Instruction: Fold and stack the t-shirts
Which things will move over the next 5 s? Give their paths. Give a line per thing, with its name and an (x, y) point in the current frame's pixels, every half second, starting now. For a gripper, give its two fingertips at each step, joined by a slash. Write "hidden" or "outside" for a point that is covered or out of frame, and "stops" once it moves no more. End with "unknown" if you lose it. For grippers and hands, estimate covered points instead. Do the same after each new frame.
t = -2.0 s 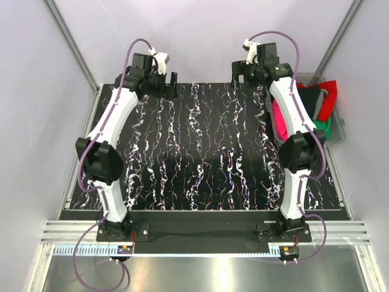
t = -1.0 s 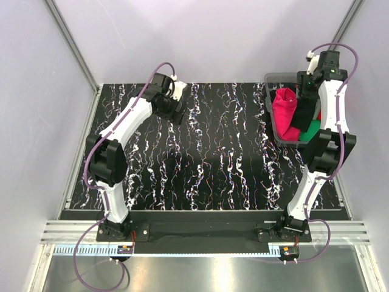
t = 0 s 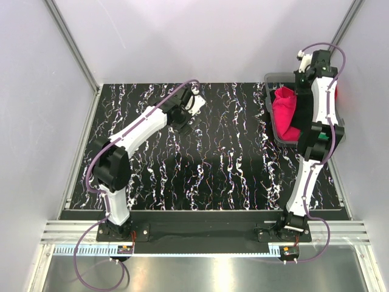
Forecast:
pink t-shirt: (286, 115) (281, 93) (233, 83) (214, 97) (197, 119) (203, 123) (210, 128) (211, 129) (202, 133) (194, 137) (196, 136)
robot's left gripper: (170, 119)/(184, 133) (153, 119)/(169, 130) (135, 125)/(153, 132) (120, 128)/(140, 131) (120, 131)/(139, 135) (149, 149)/(158, 158) (155, 159)/(161, 165) (160, 158)/(162, 161) (147, 151)/(147, 151) (133, 136)/(133, 136) (137, 131)/(137, 131)
robot's right gripper: (295, 92)/(295, 92) (296, 33)/(296, 33) outside outside (230, 43)/(230, 43) (241, 94)/(241, 94) (241, 91)/(241, 91) (241, 92)/(241, 92) (242, 97)/(242, 97) (250, 94)/(250, 94) (250, 100)/(257, 95)

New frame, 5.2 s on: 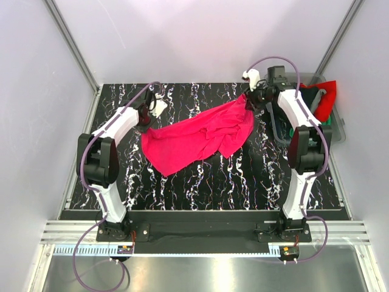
pink t-shirt: (198, 136) (198, 136) (198, 136) (198, 136) (197, 136) (197, 131) (208, 113) (215, 113) (210, 147) (205, 164) (199, 156)
robot's left gripper: (141, 131)/(141, 131) (142, 132)/(142, 132) (143, 132)/(143, 132) (144, 133)/(144, 133) (144, 134)/(144, 134) (135, 119)/(135, 119) (110, 77)/(110, 77) (68, 85)/(68, 85) (57, 85)/(57, 85) (127, 132)/(127, 132) (135, 107)/(135, 107)
robot's right gripper: (245, 109)/(249, 105) (236, 134)/(239, 132) (235, 131)/(238, 130) (235, 131)/(236, 130) (233, 131)/(233, 131) (243, 91)/(243, 91) (271, 43)/(271, 43) (323, 43)/(323, 43) (343, 33)/(343, 33) (257, 90)/(257, 90) (246, 81)/(246, 81)

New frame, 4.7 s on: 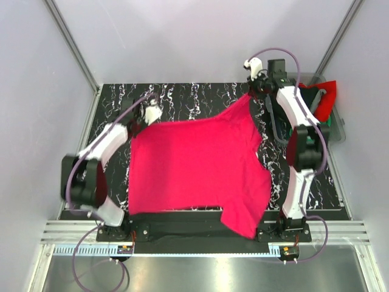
pink t-shirt: (201, 165) (198, 148) (196, 139) (195, 139) (195, 141) (195, 143) (195, 148) (195, 148) (195, 149) stops
robot's left gripper: (132, 129)/(132, 129) (137, 101)/(137, 101) (136, 95)/(136, 95) (135, 97)/(135, 97) (132, 99)/(132, 99) (132, 105)/(132, 105) (133, 111)/(133, 111) (133, 110)/(133, 110) (133, 116)/(133, 116) (130, 130)/(130, 130) (126, 125)/(134, 135)
robot's right gripper: (249, 93)/(249, 93) (247, 79)/(247, 79) (247, 79)/(247, 79) (241, 75)/(241, 75) (242, 79)/(242, 79) (245, 95)/(245, 95) (247, 100)/(247, 100) (249, 105)/(249, 105) (248, 110)/(248, 110) (245, 123)/(245, 123) (243, 133)/(243, 133)

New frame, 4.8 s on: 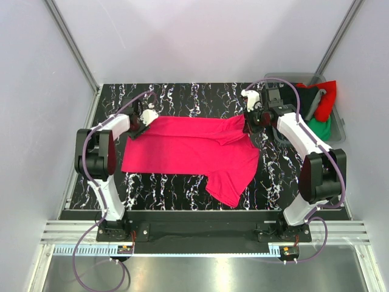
robot's left gripper: (128, 131)/(134, 138) (131, 117)/(136, 121) (136, 131)/(137, 133) (136, 138)/(137, 138) stops
robot's right gripper: (244, 131)/(244, 131) (243, 137)/(243, 137) (242, 136)/(242, 136) (242, 133)/(242, 133) (245, 128)/(245, 128) (243, 120)/(248, 118) (236, 135)/(241, 129) (232, 138)/(233, 130) (228, 144)/(227, 135) (227, 143)/(226, 135) (228, 139)/(228, 139)

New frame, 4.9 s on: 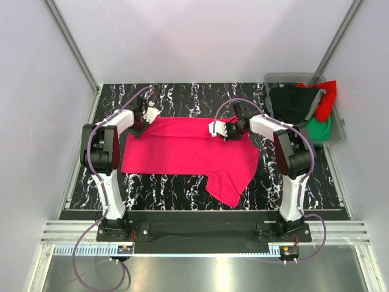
robot's right gripper: (227, 139)/(227, 138) (221, 138)/(221, 138) (220, 147)/(220, 147) (219, 141)/(220, 135) (240, 136)/(243, 133) (235, 134)/(238, 132) (234, 135)/(237, 133) (233, 136)/(236, 134) (234, 137)/(234, 137) (238, 140)/(238, 140) (237, 154)/(239, 153)

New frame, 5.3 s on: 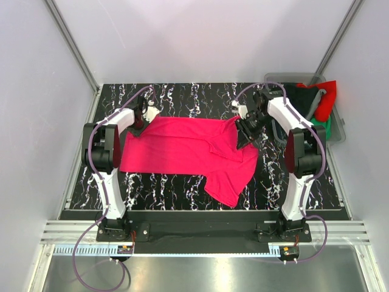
pink t-shirt: (196, 151) (196, 151) (196, 151) (196, 151) (195, 147) (195, 139) stops
robot's left gripper: (135, 137)/(135, 137) (135, 137)/(135, 137) (136, 120)/(136, 120) (135, 124)/(135, 124) (133, 122)/(133, 122) (132, 116)/(132, 116) (133, 97)/(134, 97) (135, 126)/(137, 127) (133, 141)/(136, 143) stops
robot's right gripper: (237, 149)/(240, 147) (221, 141)/(223, 139) (235, 118)/(238, 117) (241, 124)/(244, 123) (245, 122)/(248, 120) (243, 112)/(247, 111) (248, 101)/(254, 98) (248, 156)/(249, 149) (238, 179)/(235, 171) (235, 187)/(231, 180) (236, 190)/(232, 185)

